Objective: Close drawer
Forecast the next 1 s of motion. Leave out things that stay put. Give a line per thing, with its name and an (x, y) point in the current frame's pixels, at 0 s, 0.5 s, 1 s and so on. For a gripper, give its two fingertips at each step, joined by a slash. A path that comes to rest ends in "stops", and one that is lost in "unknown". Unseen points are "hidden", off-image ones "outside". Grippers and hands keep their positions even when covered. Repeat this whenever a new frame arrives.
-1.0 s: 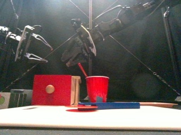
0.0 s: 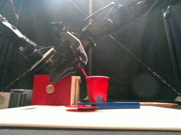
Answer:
left gripper: (65, 78)/(56, 85) (67, 87)/(57, 92) (68, 89)/(58, 94)
right gripper: (50, 81)/(52, 83) (49, 87)/(51, 88) (52, 88)/(54, 89)

